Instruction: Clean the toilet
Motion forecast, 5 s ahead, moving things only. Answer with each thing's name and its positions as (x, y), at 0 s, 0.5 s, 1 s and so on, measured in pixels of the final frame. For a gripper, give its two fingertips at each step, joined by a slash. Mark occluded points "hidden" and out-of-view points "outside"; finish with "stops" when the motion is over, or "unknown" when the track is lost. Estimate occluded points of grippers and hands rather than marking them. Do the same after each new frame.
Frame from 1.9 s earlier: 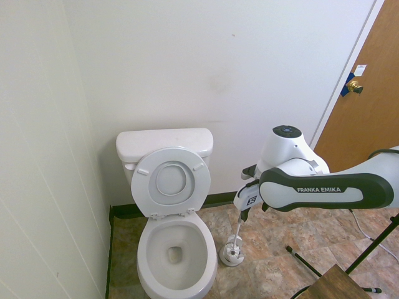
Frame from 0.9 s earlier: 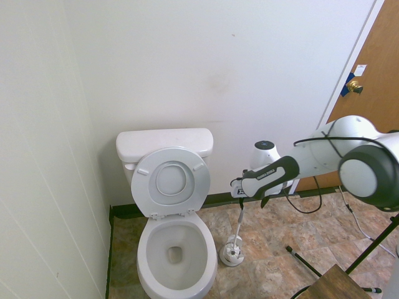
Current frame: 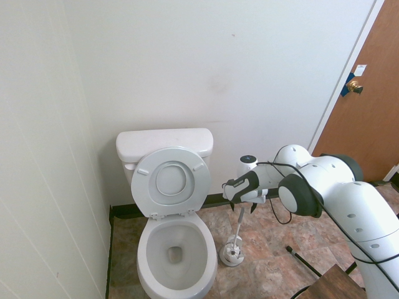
white toilet brush: (236, 237) (236, 237) (236, 237) (236, 237) (236, 238) (237, 238) (238, 239) (243, 234) (236, 229) (229, 224) (221, 220)
robot gripper: (233, 211)/(251, 213) (233, 215)/(250, 217) (232, 218)/(248, 220) (235, 219)/(246, 221) (237, 220)/(246, 221) (239, 222)/(247, 222) (242, 222)/(248, 222) (250, 217)/(256, 216) (243, 211)/(249, 210) (236, 205)/(242, 203) (227, 200)/(233, 199)

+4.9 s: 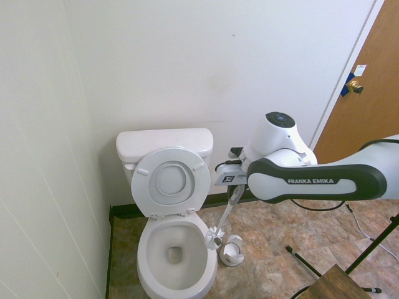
white toilet brush: (223, 220) (204, 224) (186, 229) (173, 225) (172, 225) (170, 232) (166, 240) (168, 250) (184, 252) (190, 234) (171, 232)
robot gripper: (229, 200)/(236, 198) (210, 204)/(216, 202) (191, 208)/(197, 207) (175, 206)/(181, 206) (170, 208)/(176, 207) (167, 216)/(172, 215) (161, 225)/(166, 224) (165, 238)/(171, 236) (185, 242)/(190, 240) (192, 220)/(198, 219) (169, 216)/(175, 215)

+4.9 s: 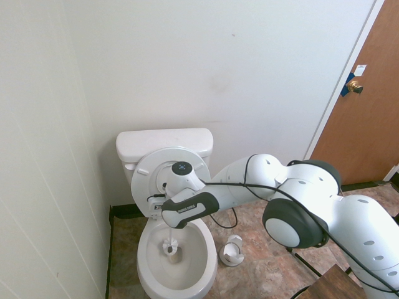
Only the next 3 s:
white toilet brush: (171, 234) (175, 223) (186, 212) (243, 192) (243, 209) (242, 225) (240, 232)
robot gripper: (168, 217)/(174, 216) (173, 208)/(179, 207) (186, 198)/(192, 197) (249, 173)/(256, 174) (247, 191)/(253, 191) (245, 207)/(251, 206) (243, 213)/(248, 212)

